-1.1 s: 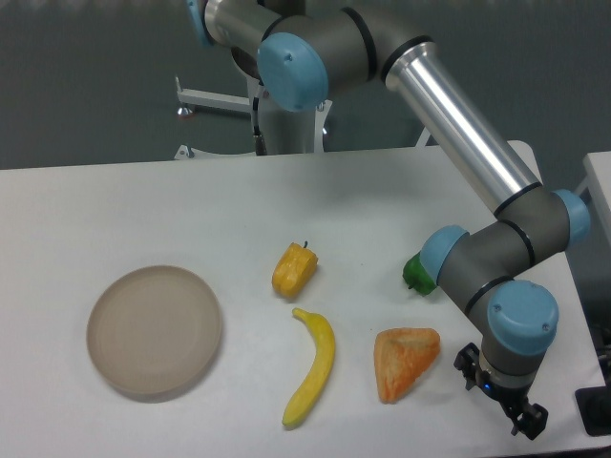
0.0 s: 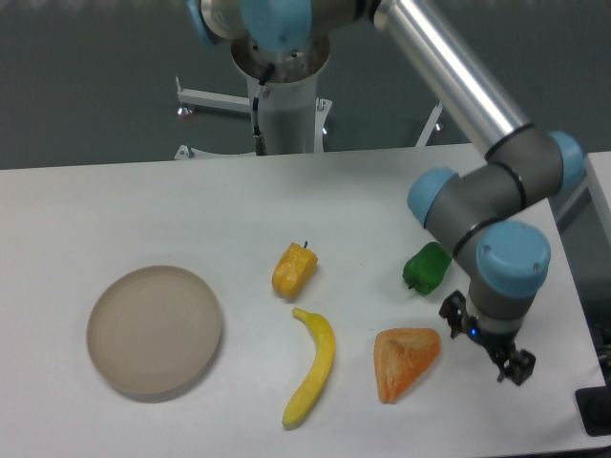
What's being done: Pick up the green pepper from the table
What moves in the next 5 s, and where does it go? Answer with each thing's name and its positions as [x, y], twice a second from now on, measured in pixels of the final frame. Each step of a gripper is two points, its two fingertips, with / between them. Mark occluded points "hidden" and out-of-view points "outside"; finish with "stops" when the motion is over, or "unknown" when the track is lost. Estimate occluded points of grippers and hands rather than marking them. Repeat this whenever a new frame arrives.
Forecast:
green pepper: [427, 268] [427, 268] [427, 268] [427, 268] [427, 268] [427, 268] [427, 268] [427, 269] [431, 270] [448, 280] [470, 299]
gripper: [500, 376]/[457, 336] [508, 312]/[465, 276] [492, 278]/[450, 246] [484, 274]/[443, 243] [471, 273]/[429, 245] [464, 273]/[422, 246] [459, 272]/[416, 246] [457, 272]/[415, 246] [445, 268]/[427, 257] [463, 274]/[445, 263] [489, 297]/[470, 285]

